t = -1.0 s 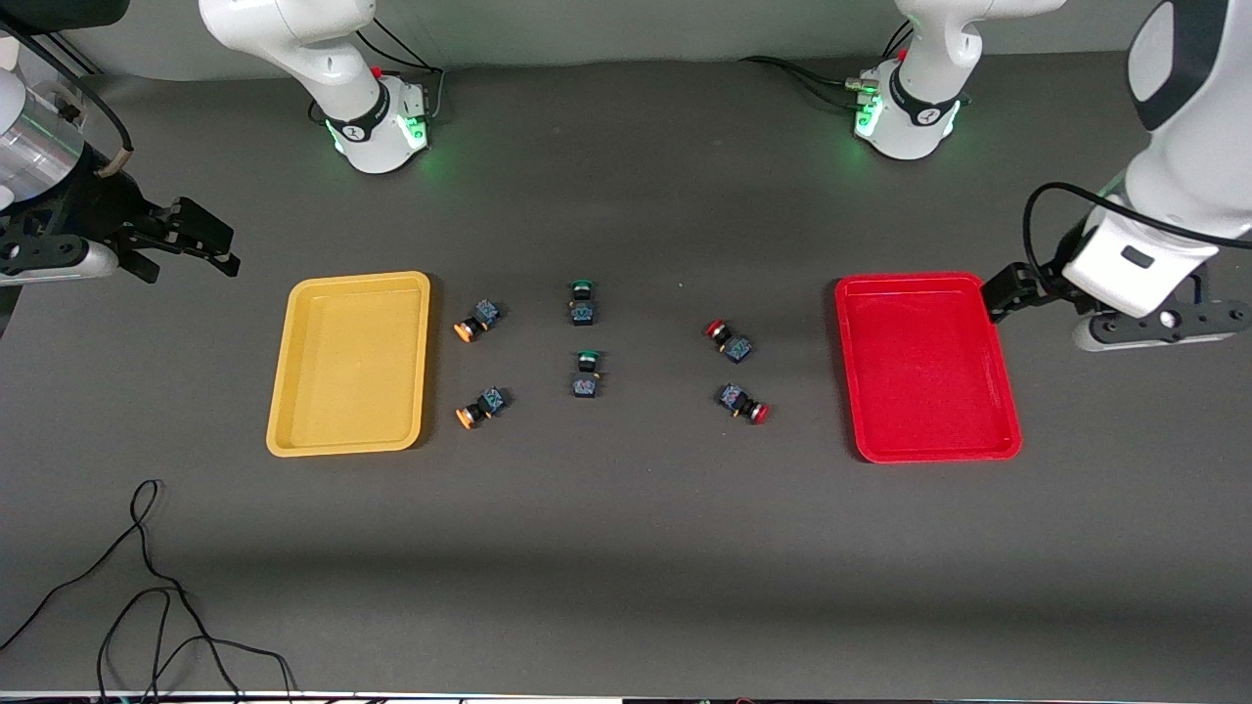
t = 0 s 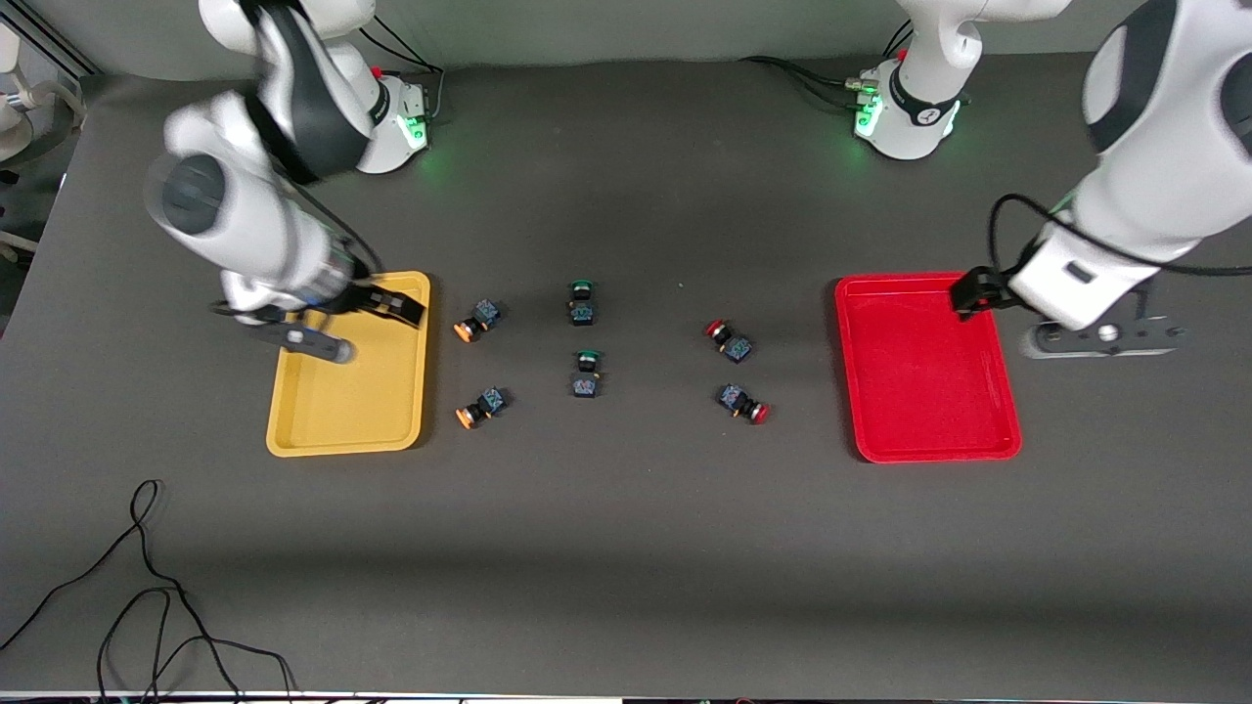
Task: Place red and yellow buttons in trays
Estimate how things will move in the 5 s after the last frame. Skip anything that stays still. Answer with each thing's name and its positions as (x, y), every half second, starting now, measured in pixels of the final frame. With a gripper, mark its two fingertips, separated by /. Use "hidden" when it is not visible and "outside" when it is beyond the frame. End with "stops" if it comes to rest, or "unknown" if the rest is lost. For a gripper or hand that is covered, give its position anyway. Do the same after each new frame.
yellow push button: (477, 321) (477, 321) (477, 321) (474, 319) (443, 307) (361, 339) (369, 361) hidden hidden hidden hidden
yellow push button: (481, 407) (481, 407) (481, 407) (481, 407) (481, 407) (481, 407) (481, 407) (481, 407) (481, 407) (480, 406) (449, 398)
red push button: (728, 340) (728, 340) hidden hidden hidden hidden (908, 223) (971, 276) (968, 334) (929, 354) (921, 354)
robot's left gripper: (963, 315)/(1042, 310) (818, 333)/(885, 324) (710, 359)/(762, 341) (713, 359)/(758, 339) (716, 351)/(748, 336) (735, 332)/(757, 321) (878, 238)/(907, 226) (985, 256)/(1016, 249) (950, 356)/(976, 348) (915, 352)/(938, 346) (914, 350)/(967, 335)
robot's right gripper: (366, 307)/(420, 322) (446, 310)/(484, 336) (455, 309)/(490, 337) (477, 319)/(492, 332) (441, 305)/(459, 317) (347, 342)/(364, 350) (352, 357)/(381, 368) (359, 369)/(404, 385) (460, 397)/(497, 422) (469, 402)/(496, 420) (462, 396)/(480, 408)

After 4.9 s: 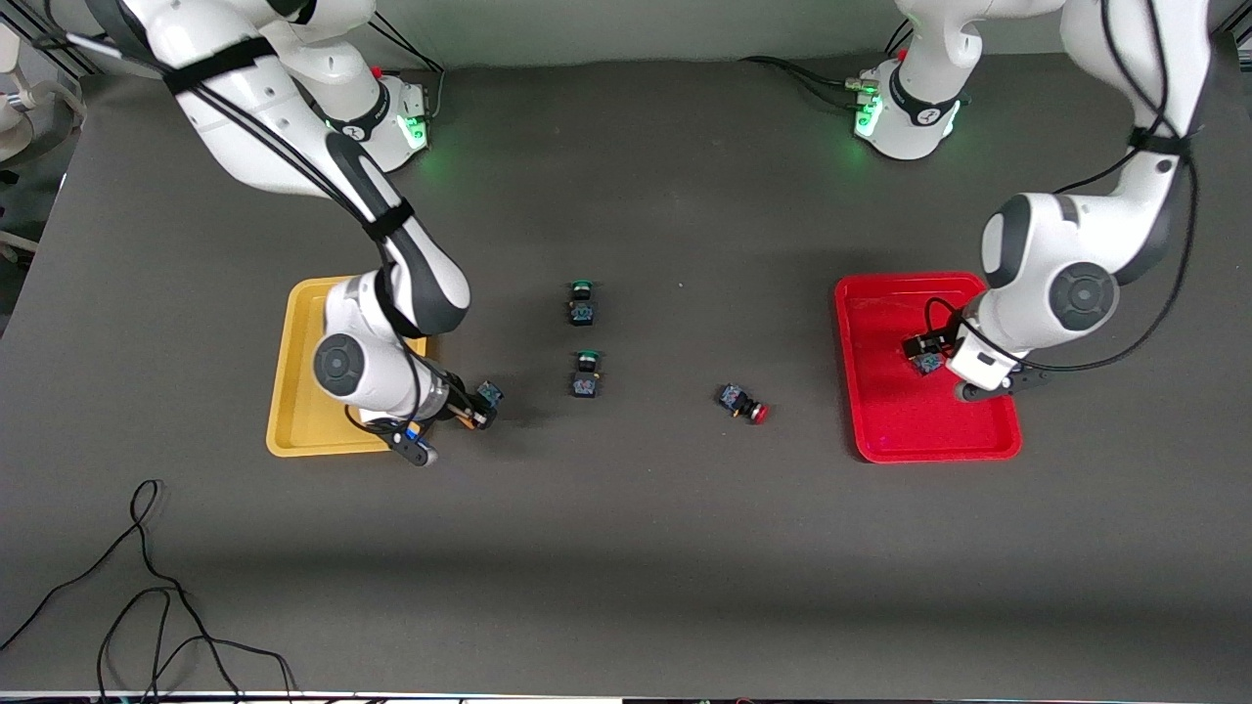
yellow push button: (477, 403) (362, 384) (374, 400) stops
red push button: (741, 403) (741, 403) (741, 403) hidden hidden hidden (794, 370) (906, 312) (886, 358) (891, 384) (892, 389)
robot's left gripper: (913, 349)/(958, 337) (895, 371)/(958, 352) (801, 410)/(859, 386) (729, 430)/(776, 405) (722, 422)/(763, 396) (726, 411)/(746, 399) (788, 379)/(812, 364) (890, 320)/(918, 306) (869, 367)/(892, 356) (879, 393)/(901, 384) (876, 389)/(925, 369)
robot's right gripper: (473, 402)/(491, 414) (352, 388)/(373, 396) (359, 391)/(378, 398) (332, 378)/(376, 389) (208, 282)/(270, 282) (162, 244)/(231, 237) (183, 262)/(252, 257) (184, 268)/(255, 261) (163, 266)/(235, 259) stops

